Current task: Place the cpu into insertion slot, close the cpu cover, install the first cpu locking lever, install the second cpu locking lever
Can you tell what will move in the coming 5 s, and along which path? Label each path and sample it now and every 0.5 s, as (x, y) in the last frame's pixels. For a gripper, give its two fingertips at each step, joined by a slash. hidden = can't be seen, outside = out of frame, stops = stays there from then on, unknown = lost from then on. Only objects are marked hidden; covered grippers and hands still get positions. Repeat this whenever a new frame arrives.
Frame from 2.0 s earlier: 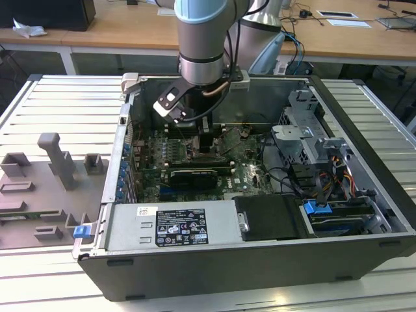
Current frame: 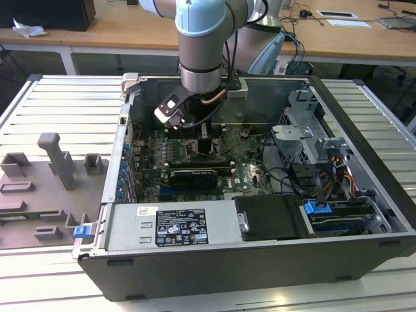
gripper: (204, 157)/(202, 144) (204, 159)/(202, 145) (204, 159)/(202, 144) (204, 155)/(202, 139) (204, 149)/(203, 143) (203, 146)/(203, 146) (203, 145)/(203, 145) (204, 145)/(204, 145) (206, 144)/(206, 144) (206, 141)/(206, 141) (207, 138)/(207, 138)

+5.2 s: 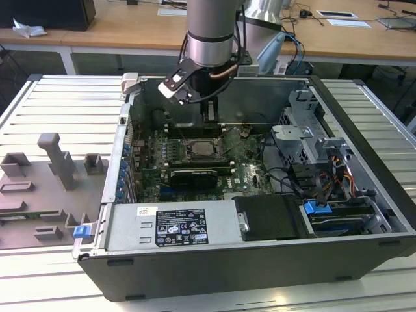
gripper: (208, 135)/(207, 135) (213, 135)/(213, 135) (215, 131)/(215, 130) (216, 130)/(216, 130) (225, 130)/(225, 130) (230, 131)/(230, 131) (238, 131)/(238, 131) (243, 132)/(242, 131) (245, 132)/(245, 132) stops

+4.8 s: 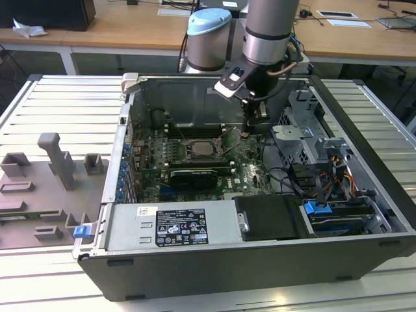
metal CPU socket cover: (229, 140) (229, 140) (226, 140) (219, 139) (215, 141) (212, 144) (208, 146) (204, 148) stops
gripper: (248, 132)/(247, 132) (248, 135)/(248, 135) (242, 136)/(242, 136) (231, 136)/(231, 136) (220, 139)/(220, 138) (215, 142)/(214, 142) (211, 143)/(211, 143) (209, 143)/(209, 143) (207, 143)/(207, 143) (207, 139)/(207, 139) (207, 133)/(207, 133)

